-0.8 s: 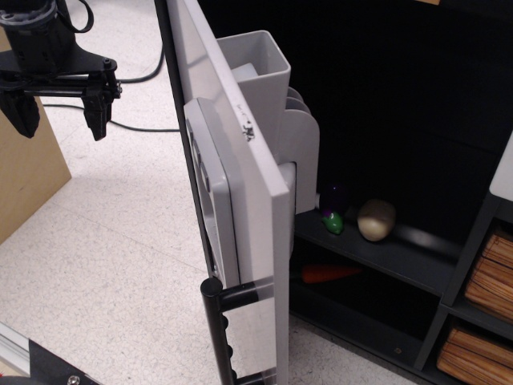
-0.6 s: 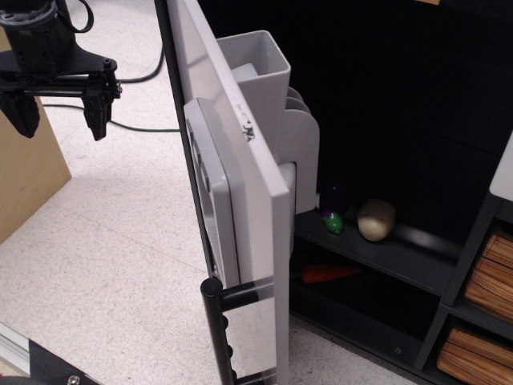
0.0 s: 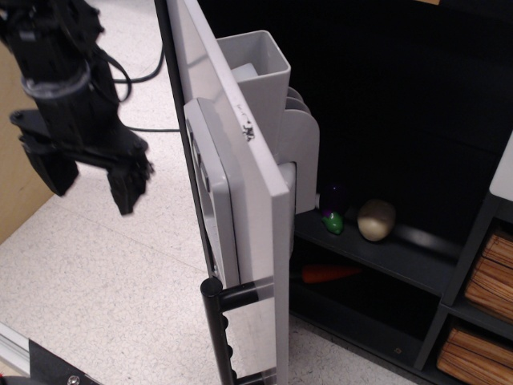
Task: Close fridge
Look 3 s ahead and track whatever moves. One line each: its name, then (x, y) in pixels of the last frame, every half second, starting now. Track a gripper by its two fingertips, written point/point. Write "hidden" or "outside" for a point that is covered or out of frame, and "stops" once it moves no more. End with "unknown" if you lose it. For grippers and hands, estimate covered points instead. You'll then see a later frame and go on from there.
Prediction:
gray fridge door: (236, 192) (241, 192) (264, 190) (286, 188) (309, 186) (331, 162) (341, 151)
black robot gripper: (61, 196)/(126, 214) (116, 234)/(174, 269) (173, 218)/(232, 251) (230, 202)/(290, 232) (287, 187)/(348, 214) (319, 162)/(378, 186) (327, 155)/(385, 179)

